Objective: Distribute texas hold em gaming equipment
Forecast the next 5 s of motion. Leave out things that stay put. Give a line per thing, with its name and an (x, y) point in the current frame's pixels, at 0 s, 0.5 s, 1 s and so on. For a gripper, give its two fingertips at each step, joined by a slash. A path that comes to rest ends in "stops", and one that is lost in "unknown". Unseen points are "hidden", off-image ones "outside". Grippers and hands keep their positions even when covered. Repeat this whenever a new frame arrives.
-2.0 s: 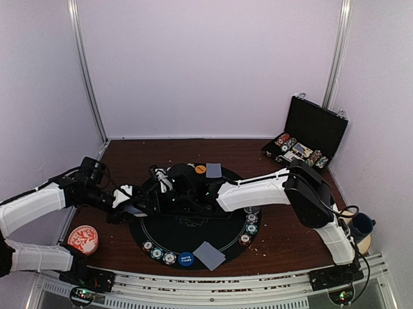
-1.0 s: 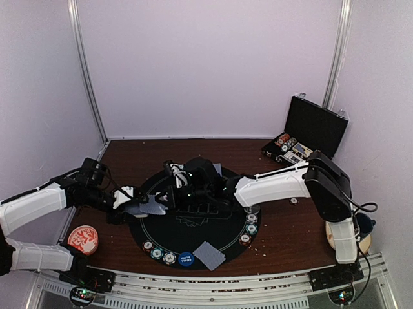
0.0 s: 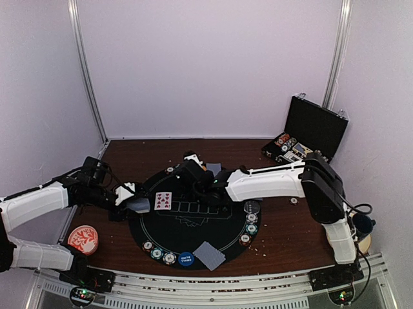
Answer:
right gripper: (177, 182)/(179, 184) (171, 196)/(173, 199) (171, 203)/(174, 205) (172, 205)/(174, 206) (171, 206)/(174, 208) (169, 207)/(175, 210) (167, 208)/(176, 212) (171, 203)/(179, 208) (177, 200)/(183, 205) (184, 206)/(188, 209) (181, 207)/(186, 210)

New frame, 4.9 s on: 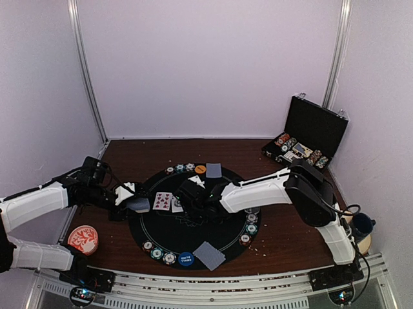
deck of blue-backed cards: (138, 205) (138, 205) (137, 206) (137, 211) (137, 215) stops
low red-suit playing card: hidden hidden hidden hidden (137, 214) (140, 214) (149, 214) (168, 205) (191, 188) hidden hidden
left gripper: (148, 195)/(137, 214) (148, 195)/(137, 214) (148, 196)/(136, 215) (146, 202)/(135, 219) (145, 207)/(134, 223) stops
right gripper: (182, 207)/(187, 210) (179, 207)/(183, 211) (176, 200)/(182, 212) (156, 205)/(162, 215) (137, 210)/(143, 219) (139, 211)/(142, 215) (152, 210)/(154, 214) (169, 200)/(171, 204) (191, 185)/(192, 189) (181, 193)/(184, 196) (180, 206)/(183, 209)

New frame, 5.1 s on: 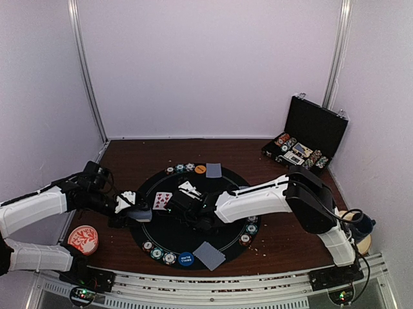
deck of blue-backed cards: (139, 215) (139, 215) (139, 215) (139, 215) (139, 215) (139, 215) (139, 215) (139, 214) (138, 213) (136, 211) (126, 195)
left gripper: (147, 207)/(136, 223) (147, 207)/(136, 223) (147, 207)/(136, 223) (147, 207)/(136, 223) (147, 207)/(136, 223) (147, 207)/(136, 223) (147, 207)/(136, 223) (147, 207)/(136, 223) (147, 205)/(136, 222) (145, 202)/(134, 220) (136, 184)/(126, 205)
right gripper: (180, 208)/(183, 211) (181, 209)/(184, 212) (182, 210)/(185, 212) (182, 210)/(186, 213) (180, 211)/(188, 216) (176, 212)/(183, 218) (179, 214)/(186, 220) (181, 216)/(188, 221) (171, 216)/(178, 223) (159, 214)/(167, 224) (142, 209)/(149, 218)

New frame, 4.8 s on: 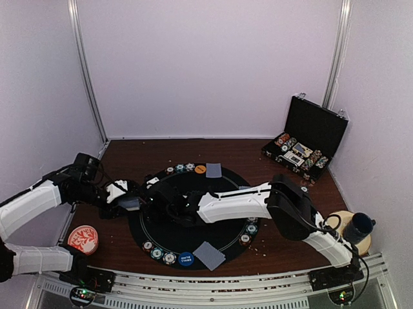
deck of blue-backed cards: (129, 203) (123, 186) (121, 178) (121, 174) (122, 174) (122, 175) (122, 177) (121, 178) (122, 179) (123, 176) (126, 177)
left gripper: (139, 193)/(127, 212) (132, 174)/(124, 197) (128, 165)/(123, 190) (127, 161)/(124, 187) (127, 160)/(125, 186) (128, 162)/(125, 187) (127, 164)/(125, 189) (127, 166)/(125, 190) (128, 167)/(125, 190) (129, 164)/(125, 187) (132, 166)/(127, 187)
right gripper: (145, 210)/(152, 219) (140, 208)/(145, 218) (137, 207)/(143, 217) (135, 207)/(141, 217) (133, 208)/(140, 219) (132, 209)/(139, 220) (133, 209)/(140, 220) (135, 210)/(142, 221) (134, 209)/(141, 221) (131, 204)/(138, 217) (144, 208)/(151, 222)

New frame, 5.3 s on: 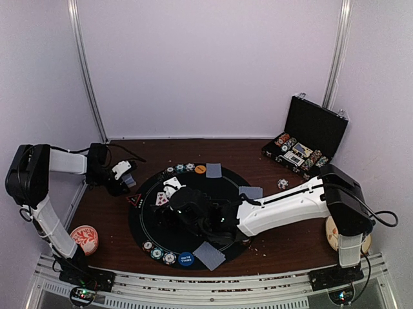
deck of blue-backed cards: (128, 180) (132, 184) (135, 188) (138, 186) (138, 188) (140, 193) (142, 201) (134, 196) (127, 187) (123, 183) (123, 182)
red and black triangular marker: (135, 200) (137, 201) (138, 203) (139, 203) (140, 203) (143, 207) (148, 211) (150, 212) (149, 211) hidden hidden
left gripper: (135, 169)/(129, 191) (139, 173)/(131, 194) (142, 177)/(134, 197) (146, 175)/(136, 196) (146, 177)/(136, 197) (148, 183)/(137, 203) (151, 191)/(139, 211) (143, 184)/(132, 206) (133, 175)/(127, 198) (128, 170)/(125, 193) (128, 169)/(125, 193)
right gripper: (155, 211)/(162, 224) (157, 208)/(164, 222) (159, 206)/(166, 221) (160, 205)/(168, 220) (161, 204)/(169, 219) (161, 205)/(169, 220) (153, 212)/(162, 224) (144, 214)/(153, 226) (143, 213)/(151, 223) (142, 212)/(149, 221) (144, 212)/(150, 219)

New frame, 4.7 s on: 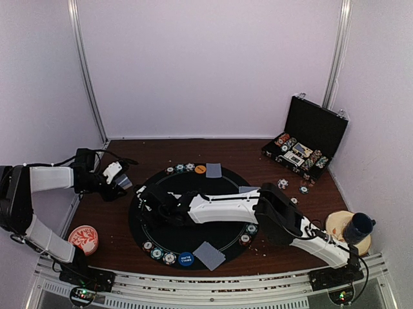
red and black triangular marker: hidden hidden hidden hidden (178, 218) (179, 225) (179, 234) (180, 238) (181, 241) stops
right gripper: (143, 212)/(149, 220) (145, 212)/(150, 218) (146, 213)/(152, 219) (150, 214)/(155, 221) (167, 218)/(173, 224) (177, 227)/(184, 232) (177, 236)/(184, 241) (178, 239)/(185, 244) (178, 241)/(187, 246) (158, 210)/(168, 221) (154, 206)/(161, 216)

